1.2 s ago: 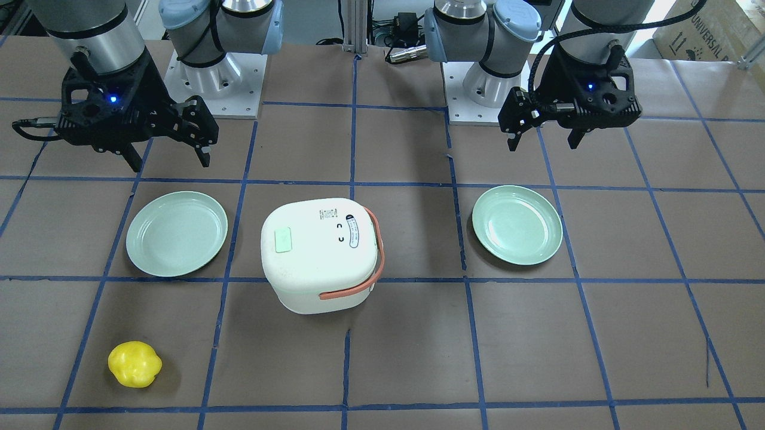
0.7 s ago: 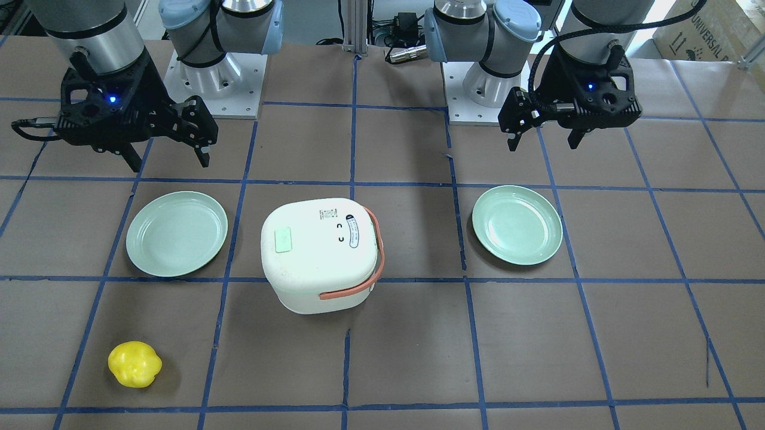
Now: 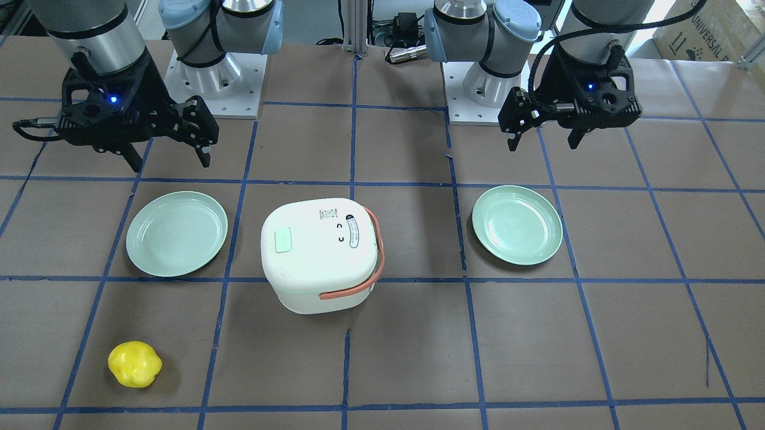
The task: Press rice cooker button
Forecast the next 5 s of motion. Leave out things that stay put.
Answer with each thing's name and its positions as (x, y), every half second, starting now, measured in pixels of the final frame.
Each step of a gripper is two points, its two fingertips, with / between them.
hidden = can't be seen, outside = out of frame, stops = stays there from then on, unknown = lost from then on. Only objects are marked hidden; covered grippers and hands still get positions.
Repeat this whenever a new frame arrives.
robot's right gripper: (204, 164)/(142, 168) (199, 169)/(153, 171) (180, 177)/(171, 177) (221, 189)/(221, 189) (253, 216)/(253, 216) (260, 247)/(259, 248) (264, 252)/(263, 252) (273, 250)/(271, 250) stops

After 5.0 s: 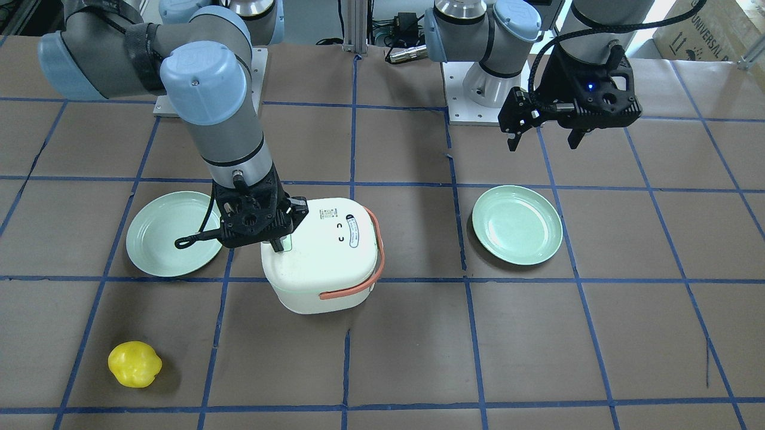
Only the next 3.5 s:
robot's right gripper: (277, 248)/(276, 248) (278, 247)/(277, 247) (273, 242)/(269, 243) (247, 225)/(210, 230) (210, 224)/(145, 230) (197, 217)/(133, 221) (189, 195)/(123, 199) (195, 187)/(130, 192)

